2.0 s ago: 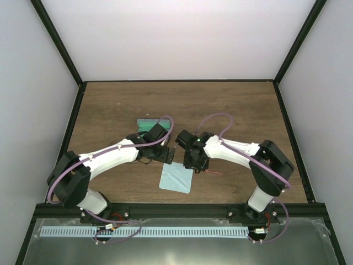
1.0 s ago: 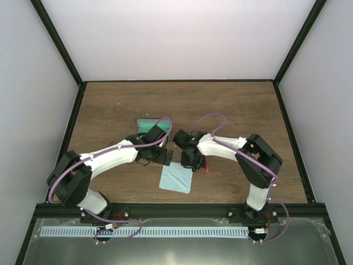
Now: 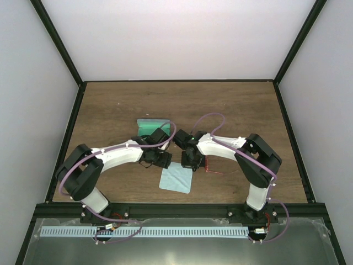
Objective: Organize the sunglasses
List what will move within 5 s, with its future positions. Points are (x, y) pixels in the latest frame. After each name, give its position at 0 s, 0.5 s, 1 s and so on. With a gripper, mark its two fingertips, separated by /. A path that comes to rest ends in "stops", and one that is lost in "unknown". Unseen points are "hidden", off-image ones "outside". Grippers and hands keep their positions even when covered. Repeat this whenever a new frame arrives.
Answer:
left gripper: (167, 168)/(170, 157) (166, 166)/(169, 160) (167, 167)/(169, 161) (167, 167)/(169, 162) (167, 165)/(170, 159) (167, 163)/(170, 158) (166, 164)/(169, 159) (165, 167)/(168, 162) (164, 171)/(167, 166) (164, 175)/(167, 171) (164, 179)/(167, 175)
right gripper: (185, 167)/(192, 169) (186, 167)/(191, 168) (187, 167)/(191, 168) (188, 163)/(192, 164) (188, 162)/(192, 163) (187, 163)/(191, 164) (187, 167)/(191, 168) (188, 169)/(191, 170) (190, 173)/(194, 174) (191, 176)/(194, 177) (190, 178)/(194, 179)

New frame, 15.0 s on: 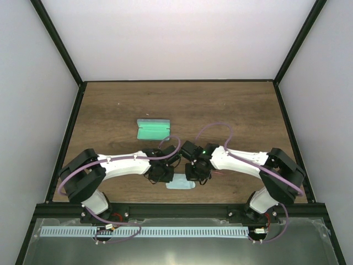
light blue cleaning cloth: (181, 182) (181, 182) (182, 182) (182, 181) (177, 175) (168, 164) (164, 150) (158, 139) (156, 135) stops
left gripper: (169, 182)/(172, 177) (170, 183)/(173, 178) (172, 184)/(174, 179) (172, 183)/(174, 179) (169, 177)/(171, 173) (162, 166)/(164, 162) (158, 151)/(160, 147) (152, 139)/(154, 135) (150, 130)/(153, 127) stops
right gripper: (190, 180)/(194, 181) (191, 181)/(195, 182) (192, 181)/(196, 182) (191, 180)/(195, 181) (183, 171)/(187, 173) (173, 160)/(176, 161) (168, 147)/(171, 148) (162, 135)/(165, 136) (160, 134)/(164, 135) (161, 132)/(165, 134) (163, 133)/(166, 134)

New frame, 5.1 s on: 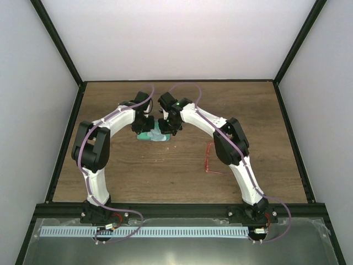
left gripper: (148, 132)/(151, 129) (147, 132)/(150, 129) (146, 131)/(150, 128) (146, 131)/(149, 128) (144, 133)/(148, 130) (141, 135)/(145, 133) (140, 135)/(144, 133) (140, 135)/(144, 133) (139, 135)/(146, 133) (138, 133)/(147, 131) (147, 134)/(155, 129)
right gripper: (163, 133)/(167, 134) (163, 132)/(167, 133) (163, 131)/(167, 132) (164, 132)/(167, 132) (164, 133)/(168, 134) (165, 134)/(169, 135) (164, 135)/(168, 136) (164, 135)/(168, 136) (163, 134)/(170, 134) (163, 132)/(171, 132) (172, 132)/(181, 132)

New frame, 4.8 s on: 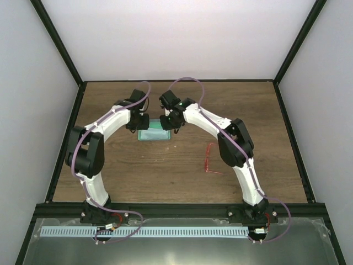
red sunglasses: (216, 158) (216, 158) (216, 158) (215, 158) (214, 158) (210, 158) (208, 156) stops
left gripper: (137, 130)/(147, 129) (162, 140)/(167, 129) (191, 152)/(195, 139) (205, 161)/(210, 148) (206, 162)/(210, 151) (201, 160)/(206, 151) (200, 159)/(204, 152) (199, 158)/(204, 151) (200, 155)/(204, 148) (200, 158)/(204, 150) (201, 161)/(206, 152)
right gripper: (163, 129)/(172, 129) (186, 136)/(195, 137) (211, 147)/(220, 150) (220, 155)/(229, 159) (222, 156)/(231, 161) (222, 151)/(230, 156) (215, 141)/(222, 145) (213, 147)/(219, 150) (212, 149)/(218, 152) (209, 148)/(215, 152) (208, 147)/(214, 152)

